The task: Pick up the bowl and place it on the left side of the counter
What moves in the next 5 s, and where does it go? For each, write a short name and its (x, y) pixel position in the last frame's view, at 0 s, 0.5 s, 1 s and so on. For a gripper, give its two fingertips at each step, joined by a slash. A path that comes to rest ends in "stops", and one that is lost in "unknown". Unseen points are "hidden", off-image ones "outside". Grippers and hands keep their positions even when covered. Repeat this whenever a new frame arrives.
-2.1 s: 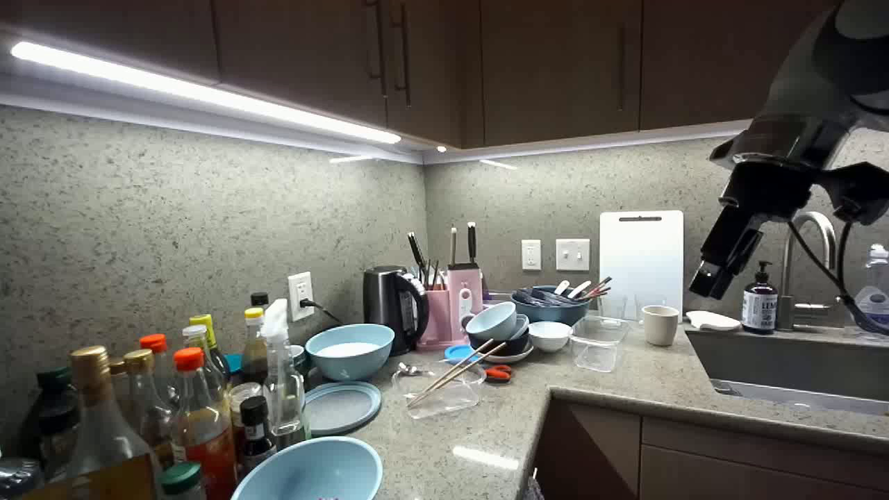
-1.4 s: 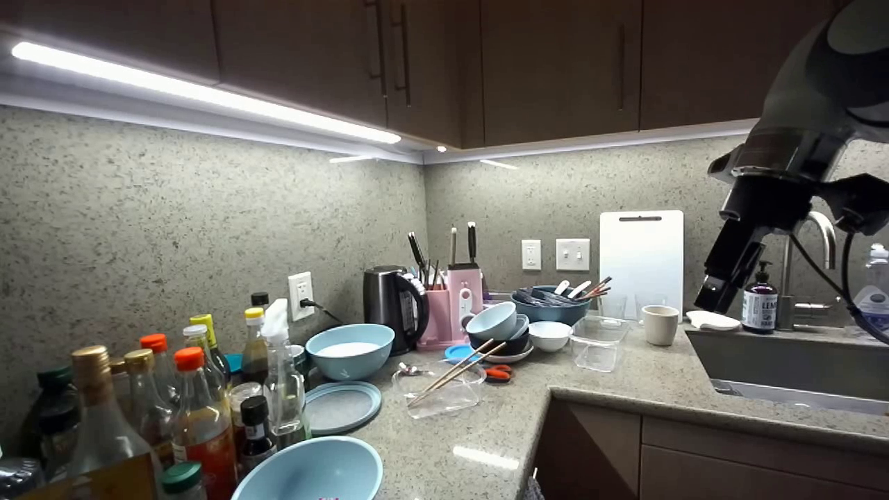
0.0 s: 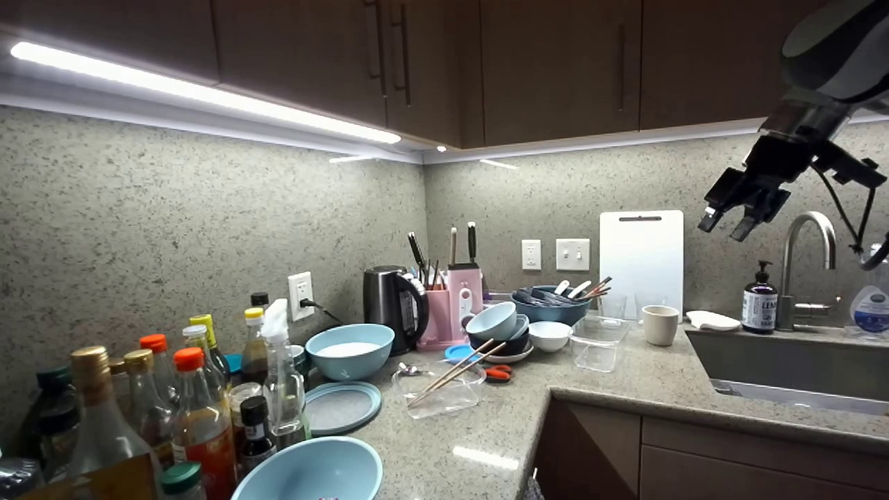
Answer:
gripper: (735, 240)/(705, 232) (729, 264)/(692, 258) (725, 267)/(688, 262) (708, 281)/(670, 275) (685, 300)/(651, 300) (683, 303)/(650, 304) (654, 321)/(620, 319) (639, 335)/(609, 334) (628, 336)/(615, 336) (625, 333)/(622, 333) (630, 324)/(627, 324)

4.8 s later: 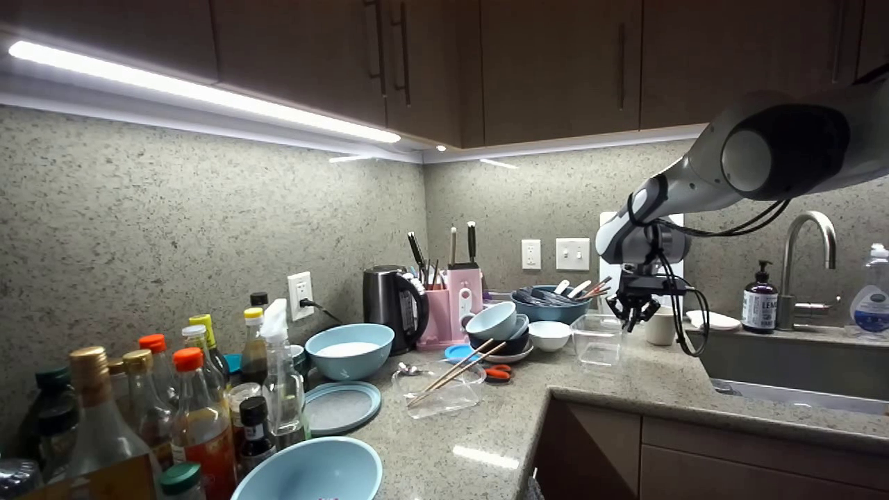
clear plastic container: (599, 339) (605, 337) (611, 336) (615, 363) (598, 379) (528, 424) (484, 436) (466, 434) (427, 438) (415, 444) (415, 444)
gripper: (629, 332)/(626, 332) (634, 314)/(631, 314) (632, 318)/(629, 318) (620, 340)/(618, 341) (616, 342)/(614, 343) (528, 387)/(526, 390) (464, 397)/(463, 400) (456, 394)/(456, 397) (413, 398)/(412, 402) (405, 400)/(401, 409) (419, 403)/(408, 431)

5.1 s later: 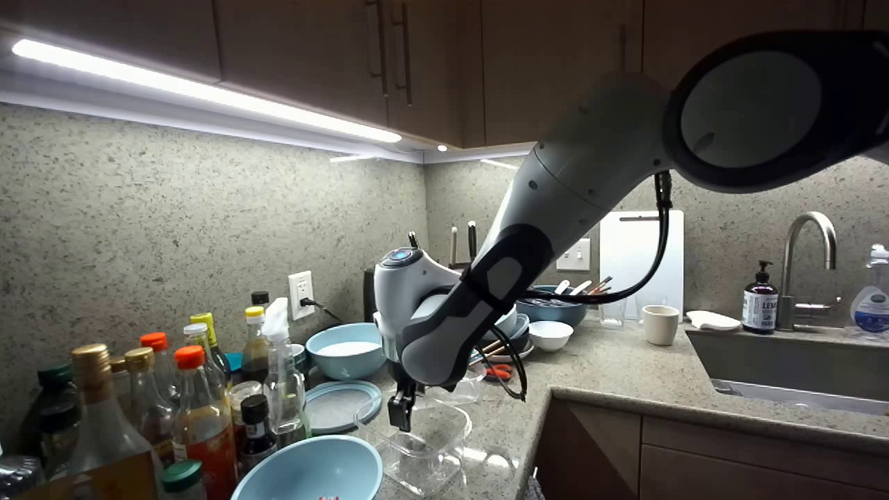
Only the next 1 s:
gripper: (419, 397)/(406, 429) (407, 374)/(387, 411) (401, 340)/(377, 378)

